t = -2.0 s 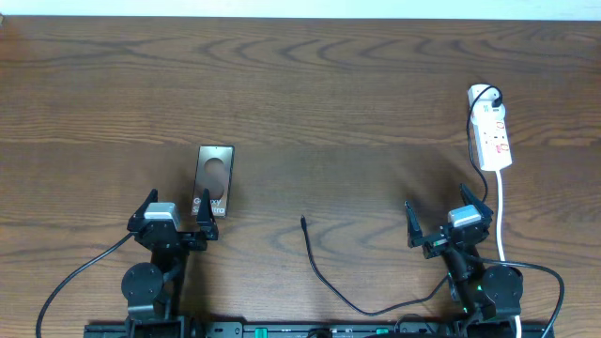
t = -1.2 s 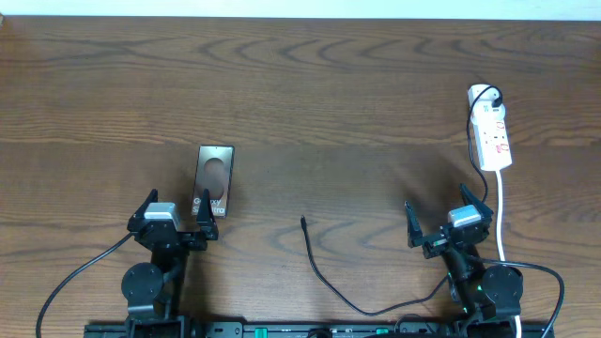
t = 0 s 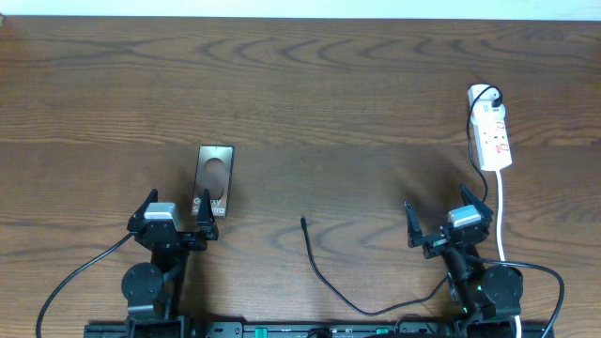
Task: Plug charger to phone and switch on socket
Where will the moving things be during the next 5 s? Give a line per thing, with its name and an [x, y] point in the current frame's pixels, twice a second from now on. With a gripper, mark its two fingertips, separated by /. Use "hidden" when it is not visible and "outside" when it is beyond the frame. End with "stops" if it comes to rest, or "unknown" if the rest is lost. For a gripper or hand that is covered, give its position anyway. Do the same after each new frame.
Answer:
robot's left gripper: [159, 191]/[207, 192] [159, 191]/[207, 193] [159, 191]/[207, 192] [150, 173]/[202, 176] [158, 139]/[205, 137] [181, 148]/[202, 146] [176, 161]/[221, 159] [182, 168]/[227, 168] [190, 182]/[231, 181] stops

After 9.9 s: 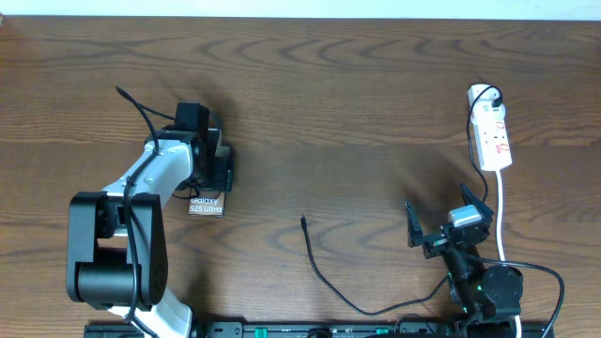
Galaxy smartphone: [209, 180] [209, 180] [209, 180] [210, 180] [211, 181] [227, 170] [242, 158] [267, 151] [282, 134] [285, 128] [285, 127]
robot's left gripper: [196, 183]/[227, 184] [196, 183]/[227, 184] [196, 182]/[227, 184] [196, 182]/[227, 184] [198, 183]/[229, 185] [200, 176]/[231, 177] [228, 159]/[257, 158] [261, 159]/[281, 145] [282, 146]/[290, 120] [286, 141]/[289, 104] [285, 142]/[286, 102]

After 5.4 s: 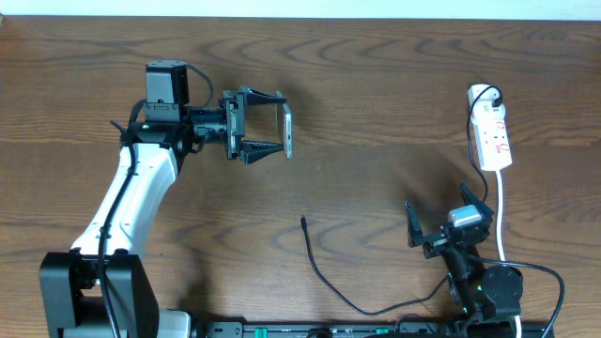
Galaxy smartphone: [285, 126] [285, 126] [285, 126] [285, 126] [285, 126] [285, 126] [283, 113] [280, 91] [287, 84] [298, 85] [313, 86]
robot's left gripper: [285, 142]/[286, 102] [286, 142]/[286, 102] [286, 142]/[286, 102] [286, 142]/[286, 102] [286, 142]/[286, 102] [286, 142]/[286, 102] [284, 139]/[284, 100] [274, 100]/[275, 65] [292, 100]/[297, 68] [293, 99]/[299, 67] [310, 100]/[318, 70]
robot's right gripper: [408, 202]/[458, 186] [408, 202]/[458, 186] [408, 202]/[458, 186] [408, 202]/[458, 186] [408, 202]/[458, 186] [408, 202]/[458, 186] [408, 202]/[458, 186] [408, 198]/[459, 180] [390, 203]/[431, 178] [363, 150]/[385, 111] [342, 140]/[360, 110]

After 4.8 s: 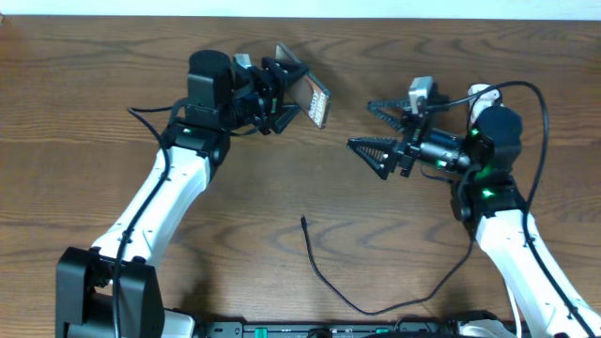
Galaxy smartphone: [303, 85] [319, 87] [330, 90] [340, 93] [345, 95] [353, 99] [351, 103] [359, 98] [377, 90] [359, 92] [341, 93]
robot's left gripper: [302, 100]/[308, 68] [315, 102]/[323, 71] [333, 112]/[344, 82] [339, 114]/[350, 84] [342, 115]/[354, 85] [350, 120]/[363, 90] [349, 120]/[362, 90] [349, 118]/[363, 82] [329, 89]/[336, 55] [320, 84]/[327, 53] [314, 77]/[322, 46]
robot's right gripper: [350, 141]/[367, 108] [334, 135]/[359, 114] [337, 129]/[364, 110] [338, 125]/[364, 109] [340, 121]/[360, 111] [345, 118]/[355, 113] [354, 112]/[354, 112] [359, 106]/[360, 106] [386, 95]/[386, 95] [376, 87]/[376, 87] [349, 96]/[349, 96]

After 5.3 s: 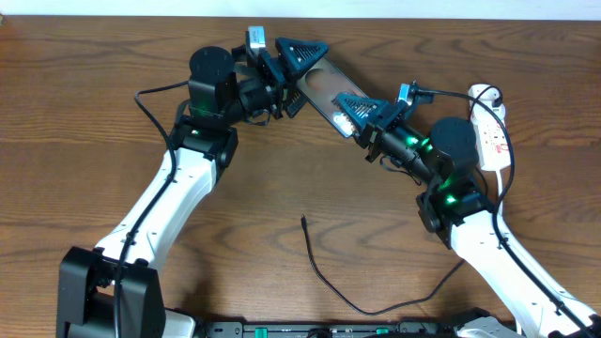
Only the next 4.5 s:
Galaxy smartphone: [331, 94] [331, 93] [331, 93] [313, 87] [236, 70] [216, 82] stops
robot's left gripper: [320, 78]/[328, 48] [321, 71]/[324, 58] [321, 65]/[321, 64] [309, 60]/[309, 59] [213, 45]/[213, 44] [206, 53]/[206, 52] stops
robot's right gripper: [338, 100]/[338, 100] [335, 100]/[334, 101] [333, 99]/[333, 99] [336, 83]/[329, 117] [332, 104]/[340, 125] [300, 163]/[338, 173] [286, 195]/[330, 194] [291, 225]/[327, 224] [294, 230]/[325, 229] [302, 232]/[316, 231]

